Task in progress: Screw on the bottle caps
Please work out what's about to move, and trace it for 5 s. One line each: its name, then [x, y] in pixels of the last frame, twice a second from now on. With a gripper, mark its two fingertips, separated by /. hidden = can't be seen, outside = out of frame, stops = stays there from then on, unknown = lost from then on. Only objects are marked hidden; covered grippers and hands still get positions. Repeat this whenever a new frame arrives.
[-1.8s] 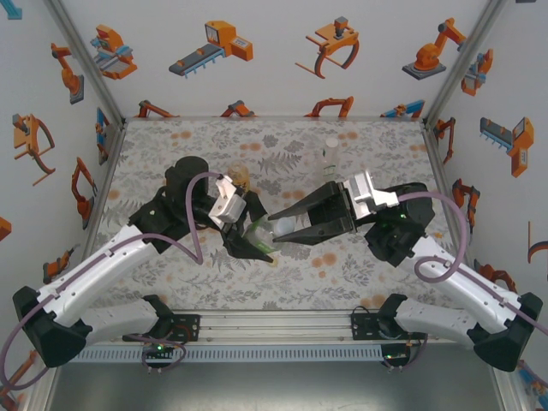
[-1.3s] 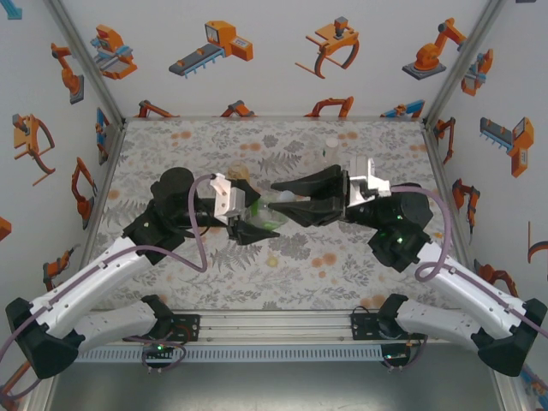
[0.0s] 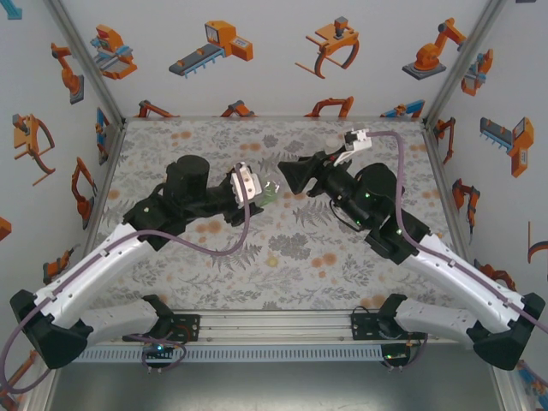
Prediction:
clear bottle with green label: [266, 190] [264, 203] [266, 206] [268, 204] [269, 203] [270, 203] [276, 197] [288, 182] [295, 172] stops
robot's left gripper: [263, 184]/[269, 203] [258, 198]/[261, 218] [264, 200]/[267, 219] [263, 198]/[267, 216] [263, 197]/[268, 215] [263, 197]/[268, 215] [259, 188]/[268, 216] [257, 185]/[267, 213] stops
robot's right gripper: [291, 148]/[308, 145] [294, 154]/[309, 155] [271, 176]/[286, 182] [258, 186]/[271, 195] [256, 185]/[266, 193] [256, 186]/[267, 193] [271, 188]/[284, 195] [284, 167]/[302, 170] [285, 158]/[302, 159] stops

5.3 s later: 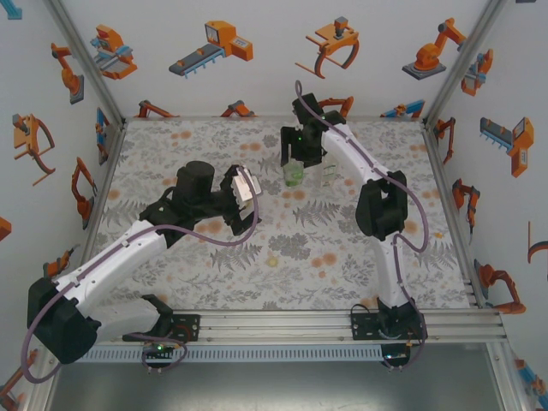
clear bottle with yellow label: [240, 185] [240, 185] [240, 185] [240, 185] [240, 185] [240, 185] [239, 185] [242, 185] [253, 182] [269, 183] [281, 187]
robot's left gripper: [257, 185]/[268, 213] [258, 185]/[268, 213] [238, 166]/[255, 191] [220, 158]/[241, 181] [191, 170]/[219, 194] [183, 181]/[213, 203] [183, 181]/[214, 202] [184, 182]/[215, 202] [188, 178]/[218, 196] [231, 170]/[248, 193] [264, 174]/[272, 207]
robot's right gripper: [284, 152]/[302, 153] [286, 152]/[304, 153] [292, 140]/[311, 140] [281, 164]/[300, 159] [246, 178]/[266, 162] [224, 172]/[244, 155] [219, 174]/[236, 161] [222, 172]/[234, 162] [234, 166]/[248, 155] [251, 168]/[266, 156] [267, 175]/[279, 159]

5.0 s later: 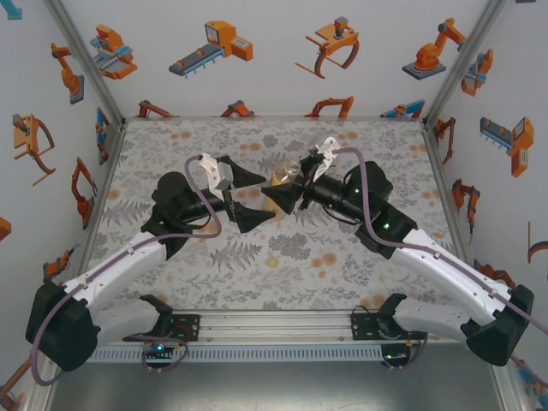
clear bottle with yellow label: [281, 187] [280, 188] [281, 188] [282, 188] [277, 180] [251, 171] [225, 165] [218, 167] stops
robot's left gripper: [264, 174]/[271, 207] [286, 176]/[287, 209] [293, 187]/[290, 210] [294, 190]/[291, 208] [286, 183]/[286, 202] [253, 171]/[258, 189] [223, 164]/[233, 180] [215, 168]/[226, 183] stops
robot's right gripper: [267, 175]/[279, 159] [266, 179]/[275, 162] [268, 178]/[277, 161] [270, 177]/[279, 160] [282, 183]/[303, 151] [292, 183]/[315, 158] [280, 196]/[299, 189] [270, 229]/[288, 226] [262, 245]/[278, 241] [258, 247]/[272, 243] [258, 249]/[272, 245]

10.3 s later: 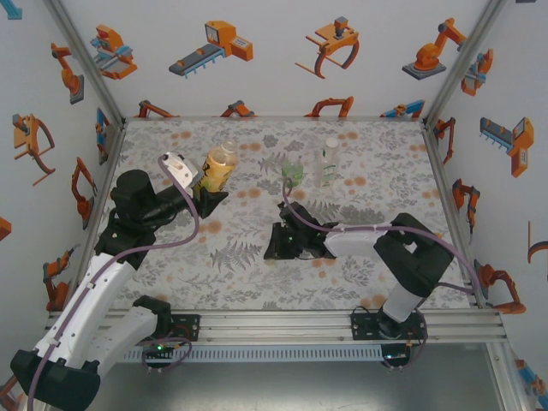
clear bottle with yellow label: [218, 169] [218, 169] [218, 169] [219, 169] [219, 169] [219, 169] [219, 169] [219, 169] [219, 169] [224, 172] [236, 182]
robot's left gripper: [215, 169]/[226, 184] [215, 169]/[227, 184] [215, 169]/[227, 184] [215, 169]/[227, 184] [215, 169]/[227, 184] [216, 170]/[228, 184] [216, 170]/[228, 184] [216, 170]/[228, 184] [216, 170]/[228, 184] [218, 171]/[229, 185] [234, 183]/[242, 199]
robot's right gripper: [266, 243]/[271, 244] [267, 238]/[277, 239] [262, 243]/[275, 241] [263, 249]/[275, 245] [262, 249]/[274, 245] [261, 248]/[272, 244] [261, 247]/[271, 244] [262, 248]/[273, 244] [263, 248]/[272, 245] [273, 237]/[283, 235] [294, 201]/[304, 200]

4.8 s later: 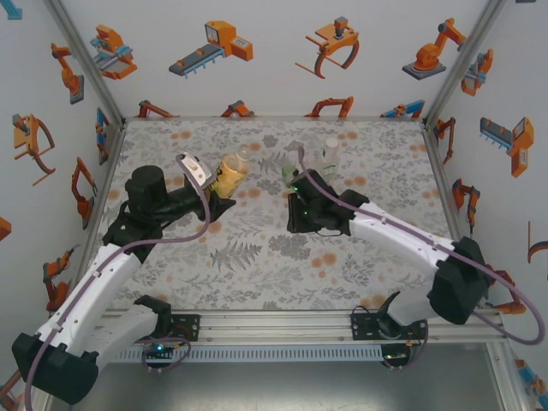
clear bottle with yellow label: [229, 176] [248, 192] [259, 212] [262, 226] [263, 233] [264, 236] [265, 237] [264, 236] [262, 231] [259, 225] [258, 223]
yellow bottle cap: hidden hidden [296, 217] [296, 223] [292, 228] [293, 231] [290, 234] [289, 233] [286, 227] [282, 219] [281, 216]
robot's left gripper: [226, 177]/[236, 192] [242, 193]/[249, 210] [252, 210]/[255, 229] [257, 222]/[257, 241] [258, 227]/[257, 247] [258, 230]/[257, 250] [258, 232]/[256, 251] [257, 233]/[256, 252] [256, 225]/[255, 245] [252, 219]/[254, 238] [255, 221]/[256, 240]
robot's right gripper: [288, 213]/[298, 212] [296, 195]/[304, 190] [292, 214]/[296, 202] [292, 227]/[294, 213] [289, 232]/[289, 217] [289, 237]/[288, 222] [286, 241]/[285, 226] [285, 240]/[284, 225] [283, 223]/[286, 210] [285, 199]/[291, 198] [285, 196]/[294, 201]

